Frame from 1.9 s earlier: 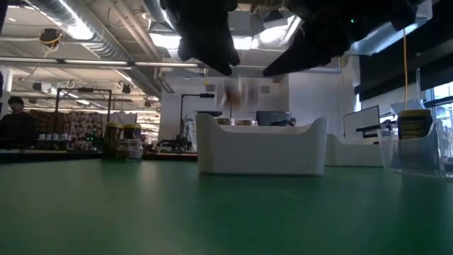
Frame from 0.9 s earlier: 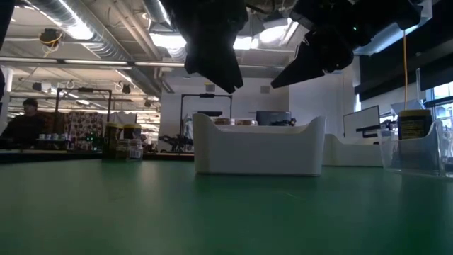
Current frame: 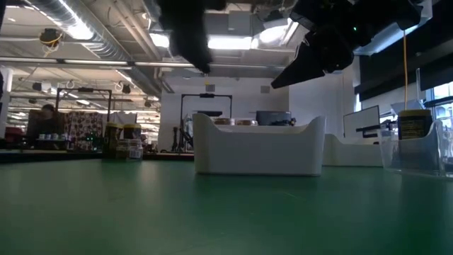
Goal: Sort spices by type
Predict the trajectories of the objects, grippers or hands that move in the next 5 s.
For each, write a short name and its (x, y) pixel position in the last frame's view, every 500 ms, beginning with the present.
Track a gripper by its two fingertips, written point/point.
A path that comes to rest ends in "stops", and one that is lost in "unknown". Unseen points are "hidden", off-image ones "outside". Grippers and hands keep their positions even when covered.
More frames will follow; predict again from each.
robot's left gripper: (209, 72)/(210, 62) (142, 52)/(139, 44) (145, 49)/(145, 48) (183, 41)/(183, 38) (206, 57)/(208, 50) (178, 94)/(190, 92) (155, 110)/(169, 112) (139, 132)/(155, 137) (134, 139)/(148, 146) (132, 149)/(145, 157) (134, 155)/(146, 160)
robot's right gripper: (271, 87)/(271, 87) (271, 87)/(271, 87) (270, 86)/(270, 86) (268, 83)/(268, 83) (269, 84)/(269, 83) (269, 84)/(269, 84) (269, 84)/(269, 84) (268, 84)/(268, 84) (266, 101)/(266, 101) stops

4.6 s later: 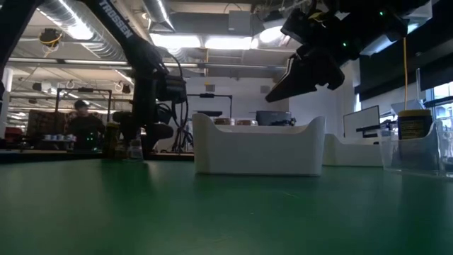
small clear jar of reddish spice: (135, 150) (139, 150) (144, 150) (156, 131) (194, 97) (225, 73) (244, 85) (268, 107) hidden hidden hidden
robot's left gripper: (132, 151)/(146, 158) (137, 155)/(149, 160) (140, 156)/(149, 159) (152, 142)/(159, 144) (194, 104)/(199, 101) (230, 73)/(237, 63) (251, 91)/(260, 83) (271, 122)/(282, 121) (269, 147)/(280, 149) (274, 146)/(285, 148) (267, 151)/(284, 154)
robot's right gripper: (265, 101)/(265, 100) (265, 101)/(265, 100) (266, 101)/(265, 100) (266, 101)/(266, 101) (265, 101)/(265, 100) (269, 92)/(269, 92) (300, 62)/(300, 62) (304, 65)/(304, 65) stops

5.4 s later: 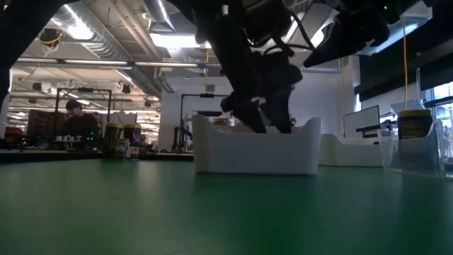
robot's left gripper: (266, 136)/(288, 135) (222, 97)/(237, 98) (144, 85)/(153, 94) (114, 112)/(127, 126) (133, 118)/(147, 128) (128, 121)/(142, 134) (128, 131)/(141, 145) (119, 137)/(132, 152) (125, 138)/(138, 152) (125, 141)/(137, 154) (132, 140)/(144, 155)

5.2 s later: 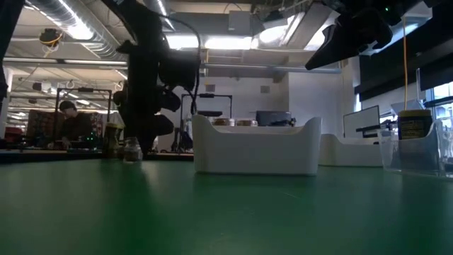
small clear jar of brown spice: (132, 150) (141, 150) (141, 151) (142, 151) (142, 152) (142, 148) (179, 98) (229, 69) (261, 83) (253, 129) hidden
robot's left gripper: (133, 141)/(145, 155) (143, 137)/(154, 150) (154, 110)/(165, 111) (141, 125)/(149, 130) (141, 148)/(149, 154) (141, 156)/(145, 160) (172, 102)/(178, 99) (239, 66)/(248, 57) (262, 91)/(273, 87) (251, 141)/(262, 143) (254, 143)/(266, 144)

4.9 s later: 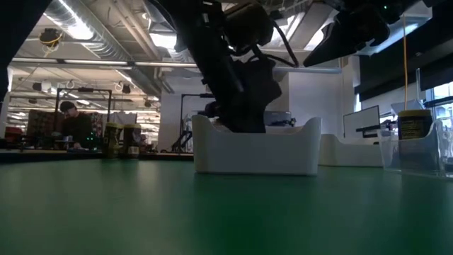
robot's left gripper: (253, 144)/(264, 145) (253, 143)/(268, 145) (238, 90)/(252, 83) (160, 38)/(168, 24) (84, 49)/(83, 44) (11, 46)/outside outside outside outside outside (38, 104)/(35, 88)
robot's right gripper: (304, 66)/(304, 66) (304, 66)/(304, 66) (304, 66)/(304, 66) (304, 65)/(304, 65) (304, 65)/(303, 65) (304, 65)/(303, 65) (303, 65)/(303, 65) (303, 65)/(303, 65) (303, 65)/(303, 65) (303, 64)/(303, 64) (300, 50)/(300, 50)

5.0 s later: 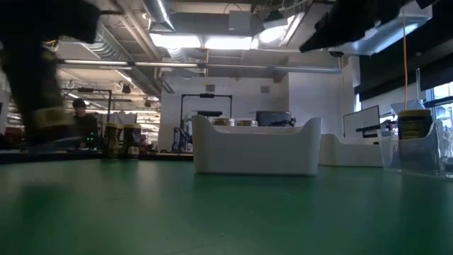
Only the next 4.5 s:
black chili can with yellow lid: (40, 96) (124, 89) (148, 113) (165, 124) (171, 127) (171, 127) (171, 127) (171, 127) (171, 127) (179, 112)
robot's left gripper: (38, 104)/(35, 88) (125, 93)/(121, 74) (150, 114)/(146, 103) (174, 118)/(177, 104) (190, 85)/(193, 58) (155, 43)/(145, 18) (128, 80)/(108, 59) (127, 86)/(111, 69) (130, 86)/(116, 69) (129, 89)/(116, 73)
robot's right gripper: (300, 50)/(300, 50) (313, 16)/(312, 17) (302, 21)/(301, 22) (288, 64)/(287, 65) (274, 53)/(273, 54) (242, 22)/(240, 28) (162, 21)/(175, 50) (147, 71)/(165, 91) (151, 88)/(166, 104) (157, 83)/(170, 96)

